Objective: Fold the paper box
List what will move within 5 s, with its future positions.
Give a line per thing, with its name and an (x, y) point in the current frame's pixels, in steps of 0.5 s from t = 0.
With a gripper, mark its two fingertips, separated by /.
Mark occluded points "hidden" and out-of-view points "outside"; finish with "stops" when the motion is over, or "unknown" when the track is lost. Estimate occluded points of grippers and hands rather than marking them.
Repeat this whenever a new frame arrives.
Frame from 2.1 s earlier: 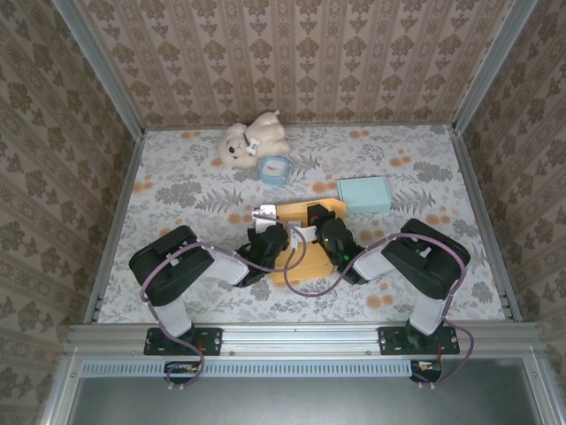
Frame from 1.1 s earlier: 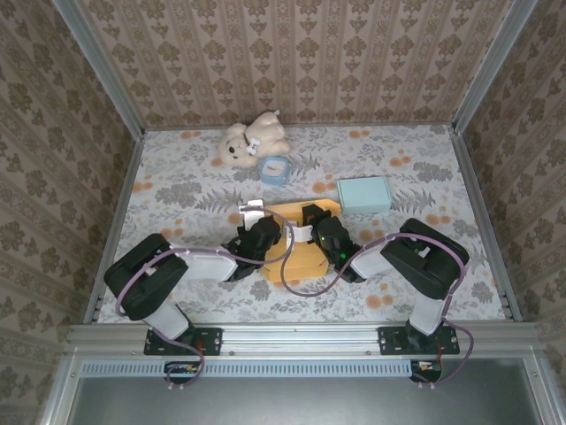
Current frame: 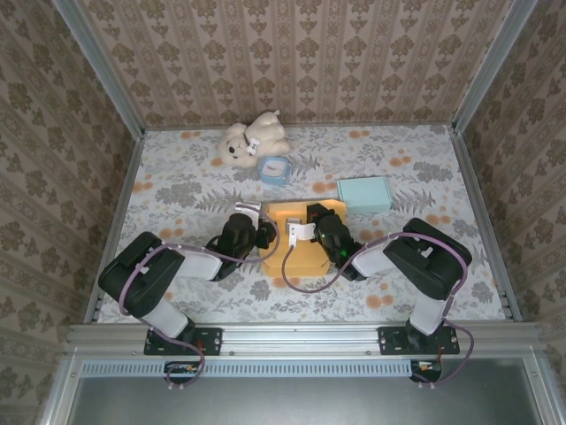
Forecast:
orange paper box: (299, 237) (298, 237) (291, 236) (290, 236) (291, 236) (297, 233) (297, 233) (296, 232) (290, 232) (281, 235) (278, 237)
robot's left gripper: (261, 220)/(272, 222) (265, 222)/(268, 222) (259, 219)/(260, 219) (254, 219)/(261, 219) (246, 220)/(261, 220) (244, 215)/(262, 215) (259, 215)/(272, 217) (267, 213)/(268, 213) (260, 211)/(261, 211) (247, 218)/(248, 218) (247, 217)/(247, 217)
robot's right gripper: (309, 206)/(309, 206) (309, 205)/(309, 205) (304, 204)/(304, 204) (303, 205)/(303, 205) (304, 205)/(304, 205) (312, 206)/(312, 205) (312, 206)/(312, 206) (311, 206)/(311, 205) (316, 212)/(319, 203) (331, 198)/(346, 191) (307, 207)/(321, 206)

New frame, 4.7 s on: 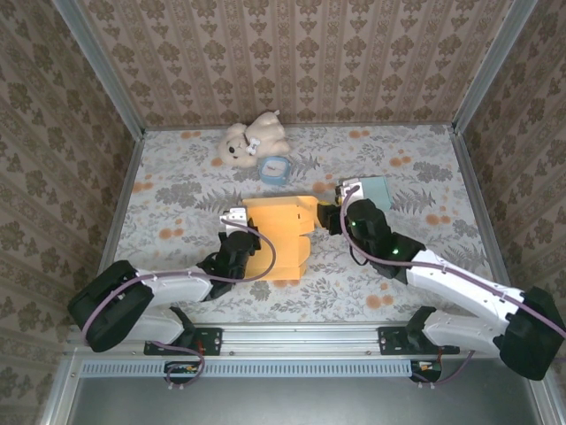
orange paper box: (278, 236) (279, 237) (281, 240) (282, 242) (285, 241) (285, 242) (285, 244) (285, 245) (285, 244) (282, 246) (279, 248)
robot's left gripper: (245, 217)/(245, 217) (248, 218)/(248, 218) (251, 219)/(251, 219) (252, 221)/(252, 221) stops
robot's right gripper: (322, 203)/(336, 199) (300, 206)/(313, 205) (288, 209)/(302, 208) (287, 213)/(300, 213) (307, 224)/(322, 223) (308, 233)/(324, 232) (293, 237)/(307, 234) (287, 239)/(301, 236) (299, 239)/(314, 234) (336, 236)/(354, 232) (334, 239)/(349, 235)

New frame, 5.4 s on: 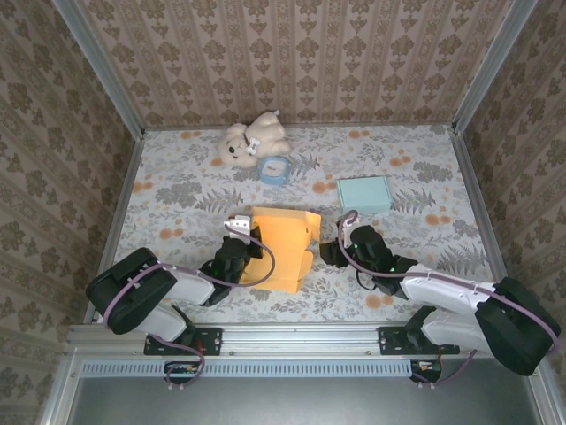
orange paper box: (279, 249) (280, 249) (282, 251) (284, 250) (290, 246) (293, 244) (293, 243) (293, 242) (295, 246) (296, 256) (296, 256)
robot's left gripper: (254, 224)/(254, 224) (257, 225)/(257, 225) (259, 225)/(260, 225) (258, 227)/(259, 227) (261, 228)/(261, 228) (265, 228)/(265, 228) (265, 228)/(265, 228) (257, 228)/(258, 228) (262, 227)/(262, 227) (274, 230)/(275, 230) (279, 231)/(279, 231)
robot's right gripper: (321, 244)/(336, 240) (313, 241)/(328, 236) (300, 241)/(313, 235) (301, 239)/(310, 235) (311, 229)/(315, 227) (321, 220)/(326, 219) (319, 220)/(325, 219) (308, 226)/(322, 223) (315, 223)/(331, 220) (322, 223)/(340, 219) (324, 232)/(342, 228)

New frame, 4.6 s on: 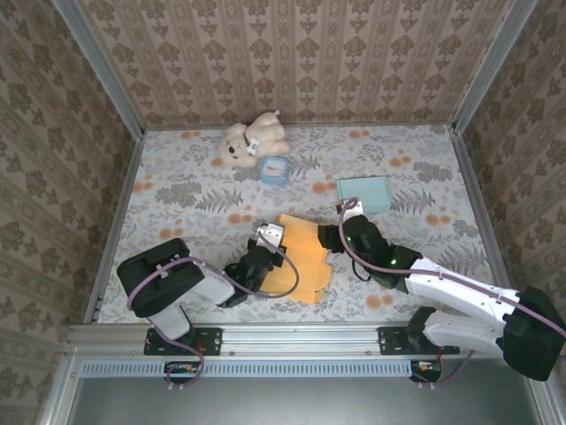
orange paper box: (296, 258) (296, 255) (295, 254) (294, 253) (293, 253) (293, 252) (292, 249) (294, 250) (296, 251) (290, 254) (283, 254)
robot's left gripper: (277, 229)/(277, 230) (278, 230)/(279, 230) (274, 224)/(274, 224) (266, 226)/(279, 231) (261, 225)/(271, 229) (269, 225)/(275, 227) (272, 221)/(273, 221) (276, 222)/(277, 222) (282, 211)/(282, 212) (293, 225)/(294, 226) (290, 224)/(290, 225)
robot's right gripper: (323, 225)/(341, 221) (324, 230)/(342, 226) (320, 224)/(337, 221) (319, 224)/(336, 221) (319, 224)/(336, 221) (319, 224)/(336, 221) (316, 222)/(333, 220) (317, 225)/(335, 222) (352, 201)/(378, 199) (387, 214)/(416, 214) (392, 213)/(421, 215)

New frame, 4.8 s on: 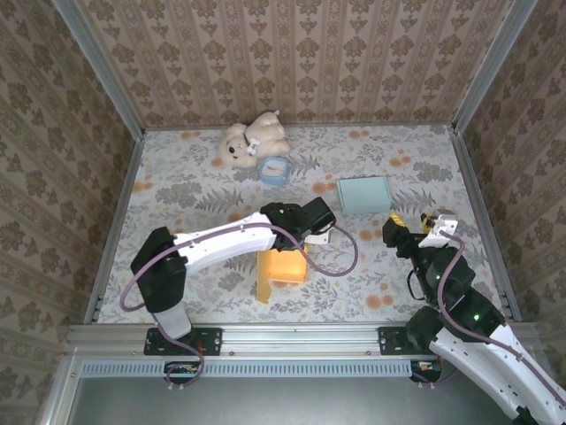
orange paper box: (282, 260) (284, 245) (286, 230) (287, 229) (287, 229) (287, 229) (287, 228) (288, 223) (290, 231) stops
robot's left gripper: (290, 225)/(290, 226) (290, 216)/(290, 216) (290, 214)/(290, 215) (297, 203)/(295, 212) (285, 165)/(295, 183) (253, 195)/(277, 205) (260, 207)/(275, 213) (273, 200)/(273, 200) (283, 211)/(283, 211) (283, 202)/(283, 202) (284, 204)/(284, 205)
robot's right gripper: (392, 213)/(421, 215) (392, 213)/(420, 215) (389, 214)/(418, 215) (389, 214)/(418, 215) (386, 214)/(415, 215) (378, 214)/(406, 214) (366, 218)/(394, 217) (363, 219)/(391, 217) (351, 207)/(377, 197) (333, 212)/(351, 199) (324, 220)/(335, 207)

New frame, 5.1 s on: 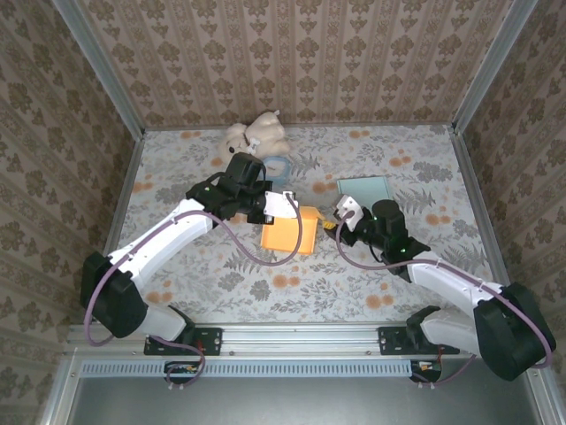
robot's left gripper: (283, 205)/(283, 205) (283, 206)/(283, 206) (286, 209)/(286, 209) (289, 213)/(289, 213) (290, 213)/(290, 216) (267, 173)/(281, 192) (229, 188)/(257, 174) (249, 205)/(271, 190) (260, 202)/(281, 188) (270, 212)/(291, 198) (267, 226)/(286, 216)
robot's right gripper: (324, 221)/(334, 208) (325, 218)/(334, 203) (316, 220)/(323, 206) (314, 223)/(315, 217) (315, 222)/(315, 222) (314, 220)/(314, 220) (313, 222)/(314, 222) stops

